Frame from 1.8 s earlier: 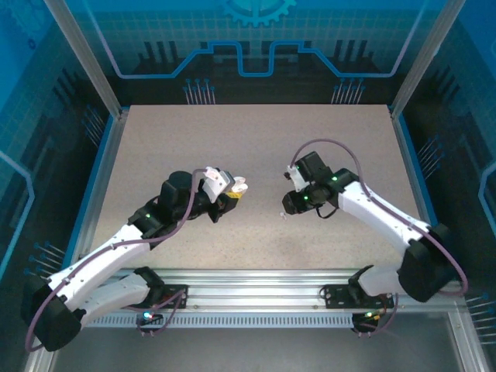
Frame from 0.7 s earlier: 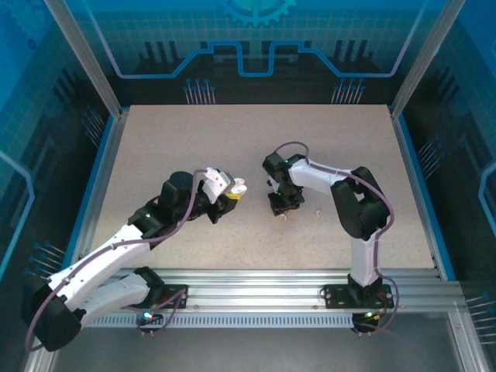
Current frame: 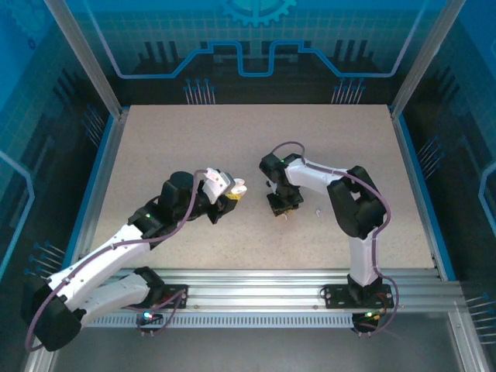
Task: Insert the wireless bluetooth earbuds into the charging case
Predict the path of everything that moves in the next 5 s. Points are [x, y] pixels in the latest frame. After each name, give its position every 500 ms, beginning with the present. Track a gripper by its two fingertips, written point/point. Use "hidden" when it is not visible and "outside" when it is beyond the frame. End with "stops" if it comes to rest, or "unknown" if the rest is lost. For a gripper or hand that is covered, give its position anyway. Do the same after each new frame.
white charging case: [238, 187] [238, 187] [241, 187] [247, 187] [252, 185] [258, 182] [260, 185] stops
white earbud: [284, 215] [284, 215] [285, 208] [285, 194] [282, 185] [277, 179] [265, 182] [258, 185] [256, 186] stops
robot's left gripper: [236, 192]/[239, 197] [236, 192]/[239, 197] [238, 192]/[241, 197] [245, 192]/[249, 196] [250, 190]/[253, 193] [259, 186]/[262, 189] [262, 190]/[264, 194] [261, 192]/[262, 197] stops
robot's right gripper: [280, 215]/[287, 212] [281, 215]/[285, 213] [281, 207]/[285, 206] [284, 189]/[288, 188] [279, 176]/[283, 175] [271, 173]/[275, 172] [262, 174]/[266, 172] [259, 180]/[262, 177] [259, 182]/[261, 180] stops

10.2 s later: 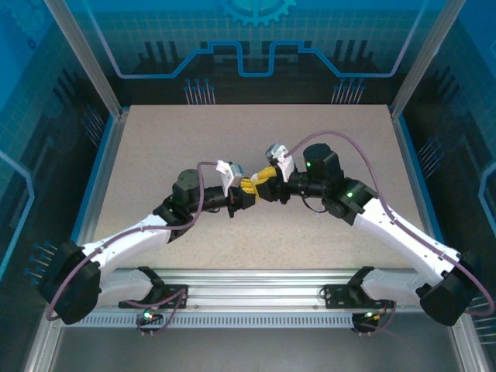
white charging case: [257, 183] [255, 186] [253, 189] [253, 190] [253, 190] [252, 191] [252, 191] [252, 191] [256, 190] [265, 193] [270, 190]
white earbud: [254, 183] [251, 187] [249, 191] [249, 192] [249, 192] [248, 193] [248, 193] [248, 193] [252, 191] [262, 194] [267, 191]
white earbud: [319, 212] [319, 212] [319, 212] [319, 212] [319, 212] [319, 212] [319, 213] [319, 213] [316, 210] [311, 201] hidden
robot's left gripper: [261, 187]/[263, 192] [256, 190]/[258, 195] [252, 194]/[254, 199] [252, 195]/[254, 200] [251, 195]/[254, 200] [251, 196]/[254, 201] [251, 196]/[254, 201] [251, 196]/[253, 201] [255, 194]/[257, 199] [265, 198]/[267, 202] [274, 201]/[276, 204]
robot's right gripper: [254, 184]/[259, 177] [269, 177]/[276, 170] [304, 198]/[313, 197] [313, 207]/[322, 206] [315, 215]/[323, 214] [315, 214]/[321, 213] [316, 214]/[321, 213] [317, 213]/[320, 213] [315, 208]/[318, 208] [309, 198]/[313, 198] [305, 188]/[308, 188]

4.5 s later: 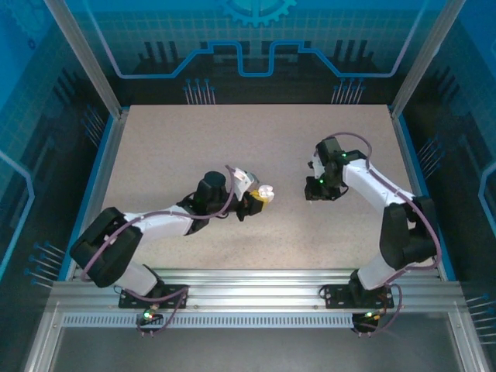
white charging case: [265, 193] [270, 190] [276, 187] [281, 184] stops
white earbud: [262, 194] [267, 191] [273, 188] [278, 184] stops
white earbud: [311, 201] hidden hidden hidden hidden hidden [288, 183] [285, 182] stops
robot's left gripper: [265, 198]/[267, 202] [274, 201]/[276, 205] [281, 193]/[283, 197] [282, 190]/[284, 194] [282, 188]/[285, 192] stops
robot's right gripper: [309, 198]/[313, 198] [305, 188]/[308, 188] [294, 181]/[297, 181] [290, 181]/[293, 180] [288, 179]/[292, 178] stops

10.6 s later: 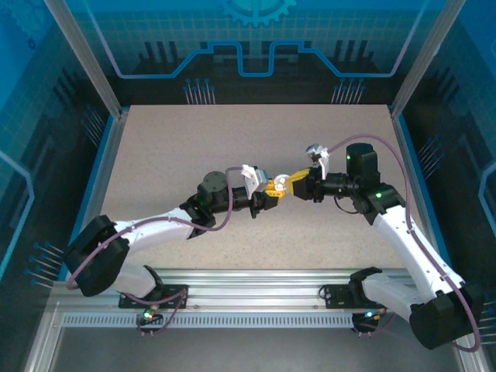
white charging case: [281, 183] [281, 183] [281, 181] [281, 181] [281, 181] [280, 184] [278, 187] [276, 189] [272, 191] [262, 187] [246, 180]
white earbud: [277, 184] [277, 184] [278, 183] [278, 182] [278, 183] [277, 185] [275, 189] [272, 191] [270, 192] [259, 188] [243, 180]
white earbud: [283, 181] [284, 181] [284, 180] [284, 179] [283, 179] [283, 181] [282, 186] [281, 189] [279, 204] [277, 214] [277, 214]
robot's left gripper: [283, 188]/[285, 193] [283, 188]/[285, 193] [283, 187]/[285, 192] [283, 186]/[285, 191] [282, 187]/[284, 192] [282, 188]/[284, 193] [278, 194]/[280, 198] [273, 196]/[276, 200] [270, 197]/[273, 201] [263, 192]/[266, 195] [242, 184]/[246, 187]
robot's right gripper: [287, 184]/[289, 181] [287, 185]/[291, 180] [286, 184]/[290, 179] [285, 183]/[289, 178] [283, 184]/[288, 178] [284, 184]/[289, 180] [285, 189]/[290, 185] [283, 191]/[289, 188] [286, 196]/[291, 194] [294, 204]/[301, 203] [280, 204]/[289, 205]

